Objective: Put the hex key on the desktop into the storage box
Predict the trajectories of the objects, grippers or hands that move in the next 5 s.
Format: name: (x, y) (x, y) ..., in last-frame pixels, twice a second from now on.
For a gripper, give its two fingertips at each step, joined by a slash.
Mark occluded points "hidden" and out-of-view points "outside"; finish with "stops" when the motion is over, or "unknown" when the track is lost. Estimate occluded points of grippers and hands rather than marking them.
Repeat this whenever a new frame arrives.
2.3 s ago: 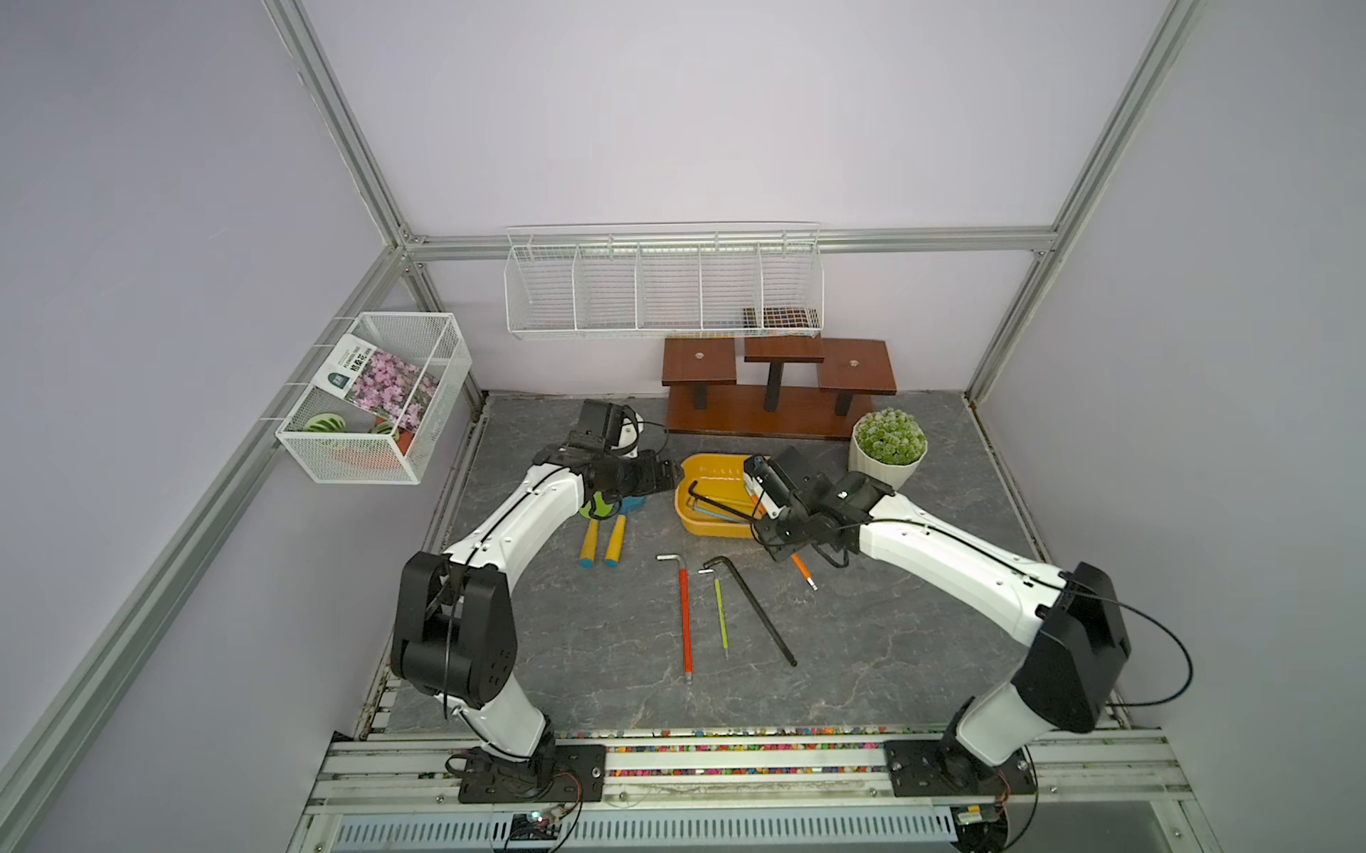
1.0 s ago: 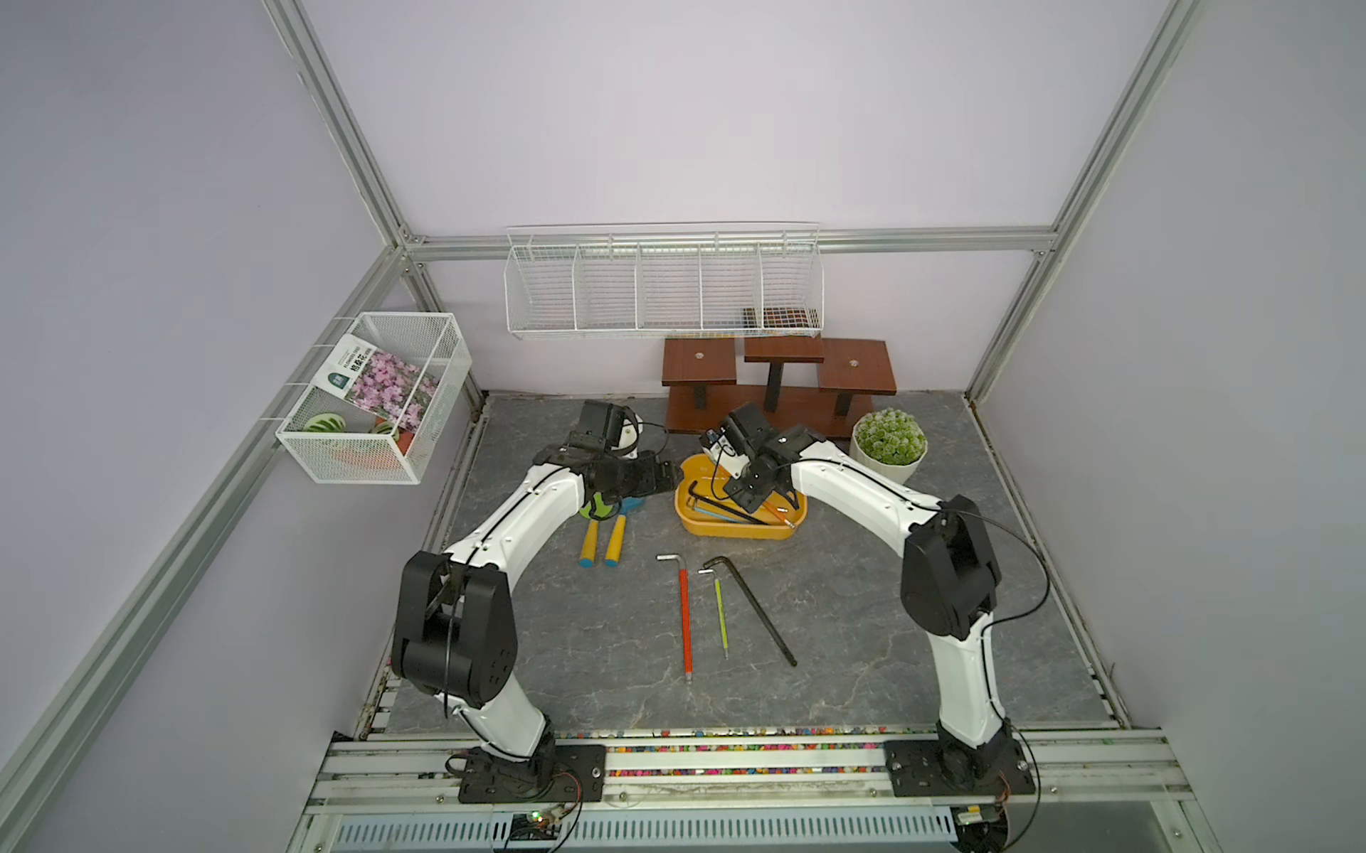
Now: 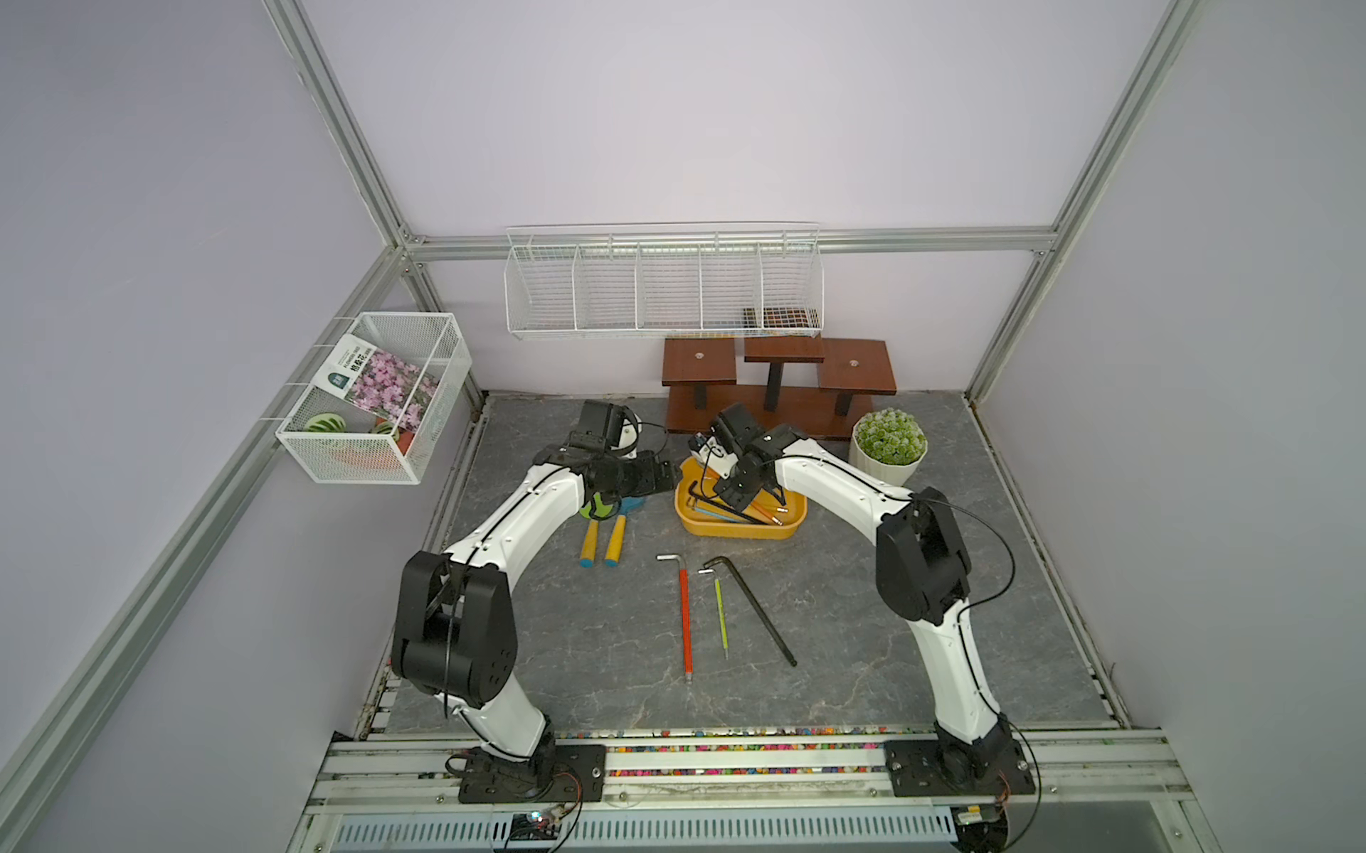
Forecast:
robot's right gripper: (729, 489)/(732, 486) (729, 499)/(733, 494) (732, 503)/(743, 492) (769, 512)/(783, 504) (780, 559)/(795, 551) (765, 589)/(782, 580) (751, 603)/(770, 594) (743, 603)/(762, 594) (743, 600)/(756, 594) (750, 597)/(754, 595) (757, 594)/(762, 592)

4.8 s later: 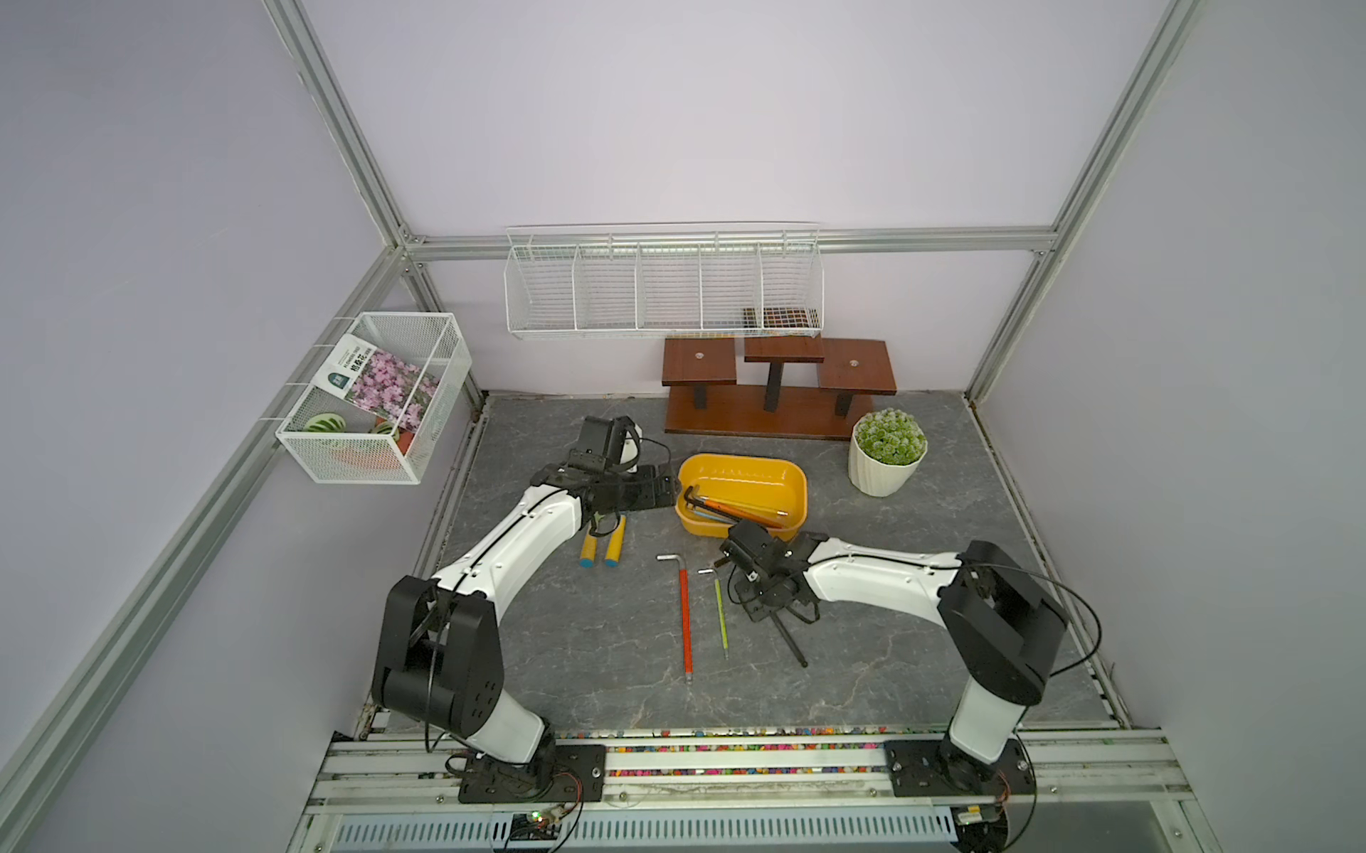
large black hex key: (762, 603) (766, 591) (762, 572) (767, 547) (771, 523) (775, 499) (761, 490) (756, 481) (748, 479) (745, 488) (743, 495)
robot's left gripper: (632, 494)/(679, 487) (632, 494)/(679, 487) (638, 491)/(683, 484) (643, 481)/(688, 472) (662, 459)/(703, 448) (640, 463)/(686, 454) stops
robot's right gripper: (756, 598)/(760, 596) (757, 584)/(761, 582) (750, 563)/(754, 560) (754, 535)/(758, 533) (768, 512)/(773, 510) (763, 492)/(767, 490) (750, 488)/(754, 485) (745, 475)/(748, 472) (736, 476)/(739, 474) (734, 486)/(737, 484) (730, 491)/(741, 481)

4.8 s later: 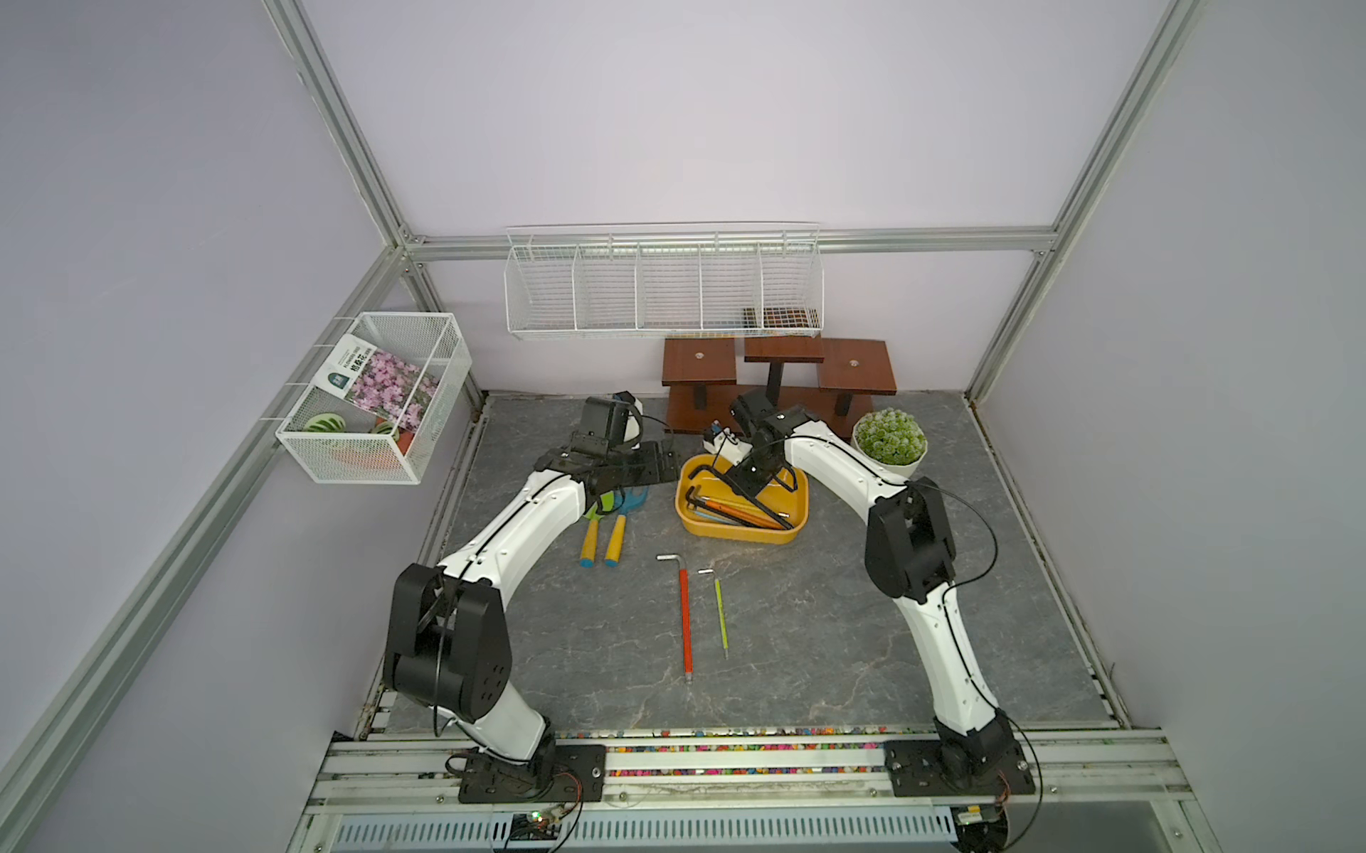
robot's right gripper: (733, 489)/(738, 485) (736, 475)/(750, 464) (749, 511)/(768, 503) (759, 552)/(782, 548) (740, 578)/(766, 574) (715, 591)/(739, 585) (711, 603)/(734, 597) (707, 604)/(728, 598) (716, 601)/(724, 598) (723, 600)/(726, 599) (733, 584)/(736, 583)

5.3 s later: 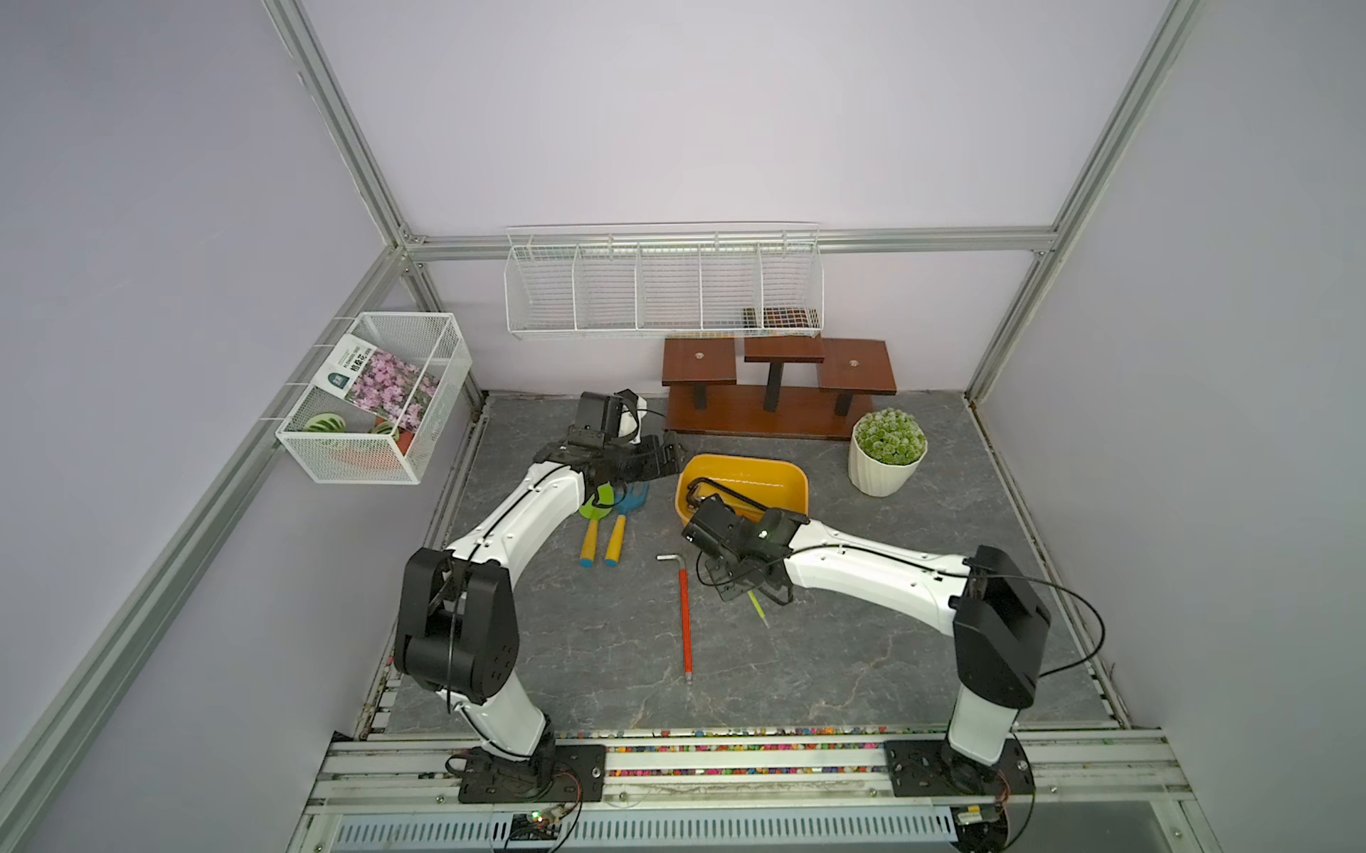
yellow-green hex key: (747, 586) (754, 552) (760, 514) (754, 489) (748, 494) (743, 502) (741, 505) hidden hidden (741, 505) (741, 505)
robot's left gripper: (649, 466)/(691, 455) (650, 463)/(691, 453) (640, 459)/(681, 446) (638, 460)/(678, 445) (638, 460)/(678, 445) (637, 460)/(678, 445) (632, 458)/(673, 444) (623, 455)/(666, 440) stops
robot's right gripper: (733, 571)/(736, 569) (735, 544)/(738, 543) (746, 495)/(749, 494) (738, 474)/(740, 473) (738, 484)/(740, 483) (729, 491)/(744, 486) (738, 487)/(761, 482) (724, 534)/(749, 526) (700, 571)/(725, 562) (685, 597)/(710, 587) (675, 610)/(698, 601)

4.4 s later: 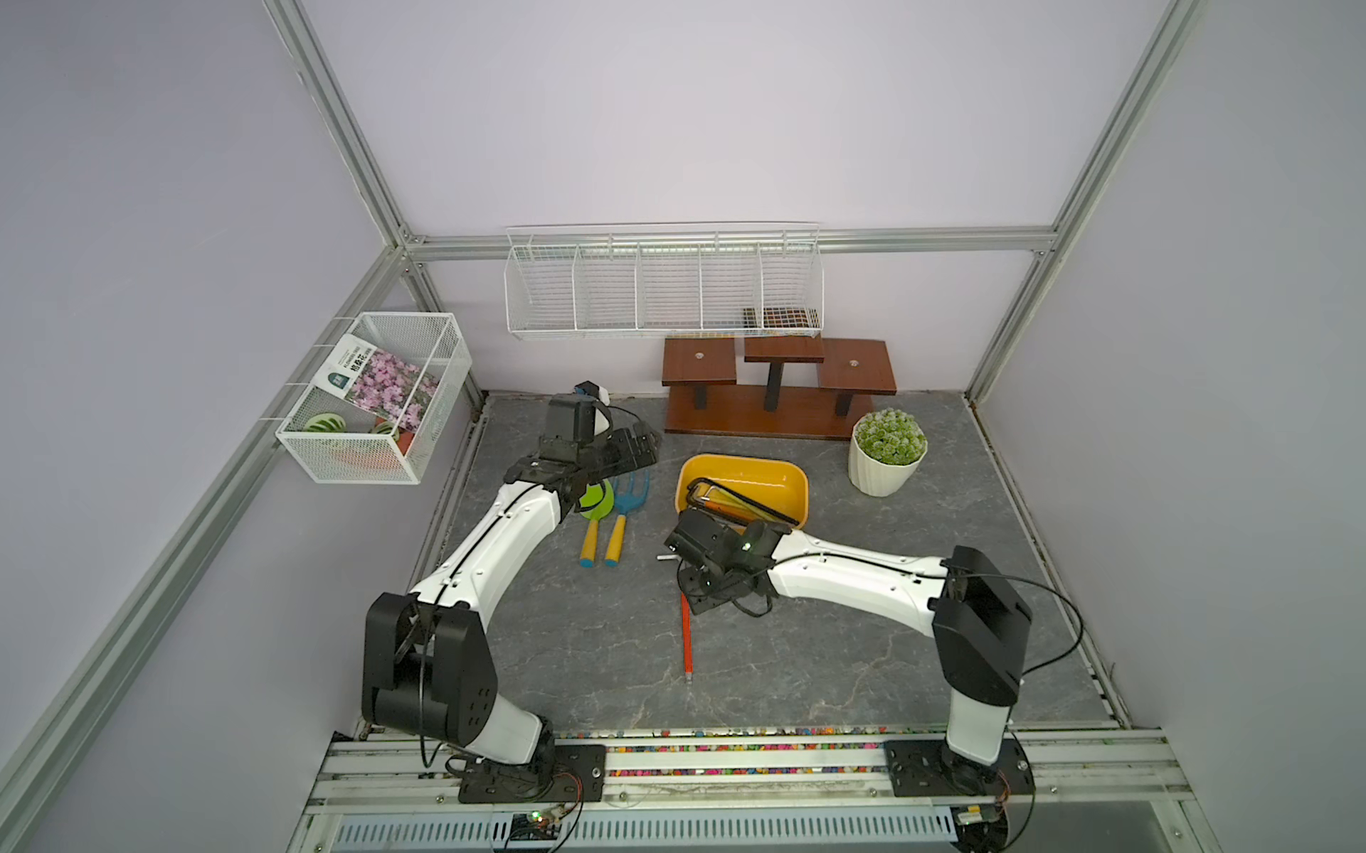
red hex key: (683, 612) (683, 612) (683, 612) (694, 610) (716, 603) (735, 581) (750, 553) (753, 528) (753, 500) (740, 485) (738, 488)
robot's right gripper: (686, 595)/(712, 585) (675, 608)/(699, 600) (671, 617)/(691, 608) (688, 613)/(695, 611) (716, 607)/(722, 604) (728, 581)/(735, 577) (747, 546)/(753, 542) (751, 513)/(757, 509) (748, 495)/(753, 492) (733, 476)/(738, 473) (731, 486)/(736, 483)

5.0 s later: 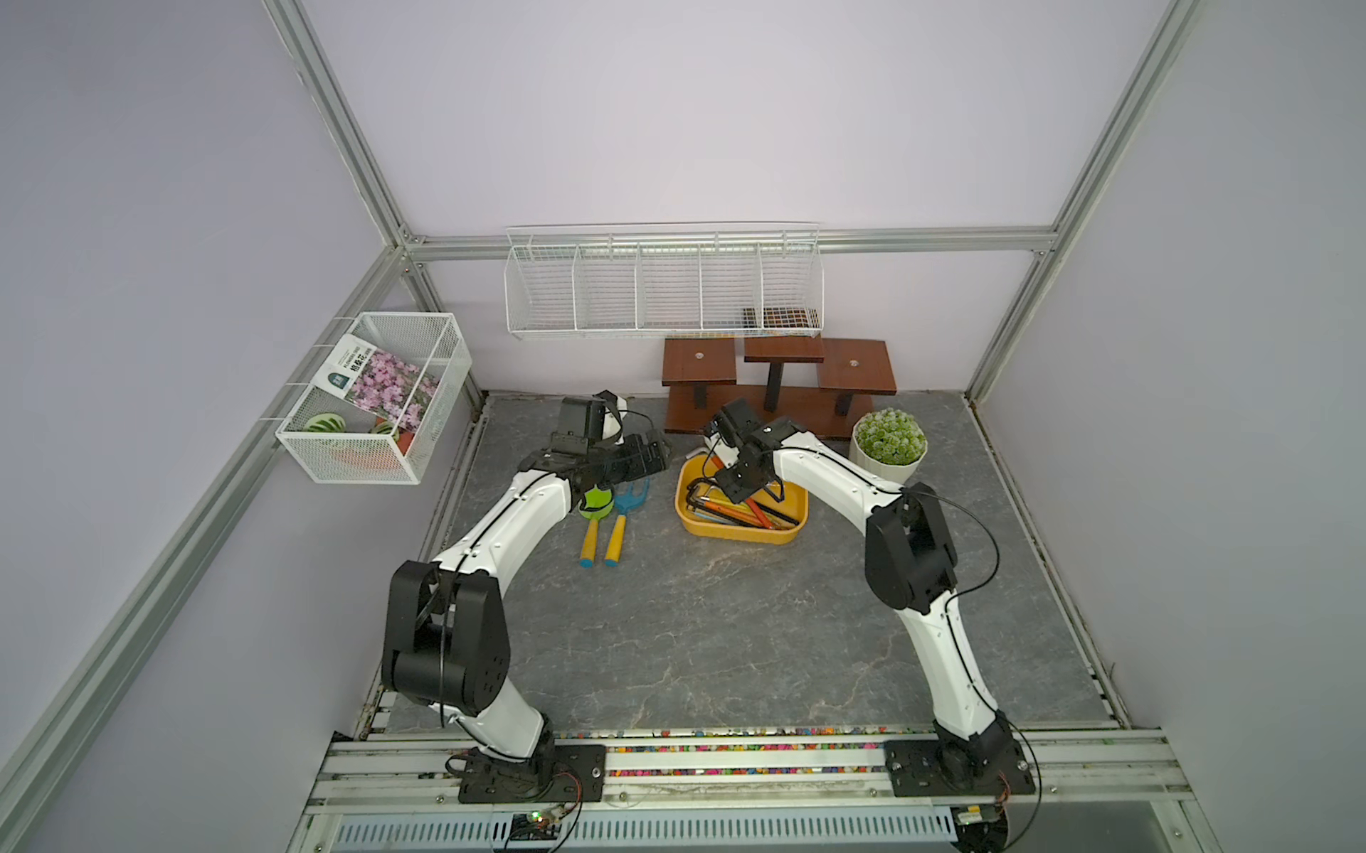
robot's left gripper: (634, 465)/(675, 450) (631, 465)/(673, 450) (628, 463)/(670, 449) (612, 463)/(657, 449) (576, 473)/(630, 467) (529, 501)/(584, 489) (501, 520)/(554, 500) stops
robot's right gripper: (731, 486)/(736, 483) (733, 492)/(738, 489) (738, 491)/(742, 488) (745, 496)/(762, 484) (796, 506)/(847, 489) (864, 528)/(921, 523) (921, 528)/(979, 543) (907, 507)/(962, 520) (886, 500)/(940, 504) stops

